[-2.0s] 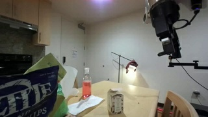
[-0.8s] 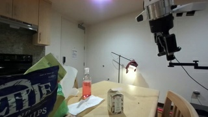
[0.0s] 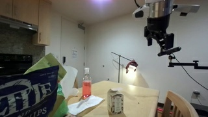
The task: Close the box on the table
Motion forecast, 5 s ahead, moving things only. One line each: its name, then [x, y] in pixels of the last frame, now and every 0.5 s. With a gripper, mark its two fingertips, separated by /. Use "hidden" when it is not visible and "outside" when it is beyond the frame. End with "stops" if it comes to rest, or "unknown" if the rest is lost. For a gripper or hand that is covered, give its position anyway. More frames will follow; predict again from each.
gripper: [149, 46]/[162, 54] [147, 47]/[160, 55] [137, 50]/[147, 58] [131, 53]/[138, 61] [129, 55]/[136, 63] [124, 59]/[130, 68] [120, 68]/[125, 76] [118, 72]/[123, 80] [117, 80]/[123, 87] [118, 85]/[124, 93] [113, 82]/[120, 90]

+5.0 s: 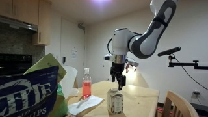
gripper: [113, 82]/[120, 90] [113, 82]/[119, 90] [113, 82]/[119, 90] [113, 84]/[118, 91] [112, 84]/[118, 93] [109, 81]/[115, 90] [111, 79]/[113, 83] [115, 85]/[116, 86] [114, 82]/[119, 88] [113, 79]/[119, 88] [113, 79]/[119, 88]

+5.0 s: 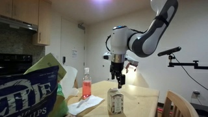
gripper: [113, 79]/[119, 88] [114, 81]/[120, 89] [114, 81]/[120, 89] [114, 82]/[120, 89] [115, 84]/[120, 90] [115, 85]/[120, 91] [118, 88]/[120, 91] [118, 88]/[121, 91] [120, 90]/[121, 91] [120, 90]/[122, 92] [119, 88]/[123, 92]

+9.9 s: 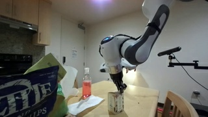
gripper: [119, 90]/[122, 93] [118, 89]/[121, 92] [118, 89]/[121, 92] [117, 89]/[120, 91] [115, 88]/[118, 91] [114, 88]/[117, 91] [113, 88]/[117, 91] [114, 89]/[117, 91] [114, 89]/[117, 91] stops

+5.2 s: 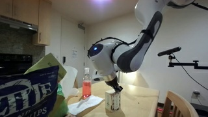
gripper: [117, 91]/[117, 91] [117, 91]/[117, 91] [118, 91]/[118, 91] [117, 91]/[119, 92] [115, 89]/[122, 94] [114, 88]/[124, 95] [112, 86]/[121, 93] [109, 77]/[115, 82] [114, 81]/[116, 82] [116, 85]/[116, 85] [117, 88]/[117, 88]

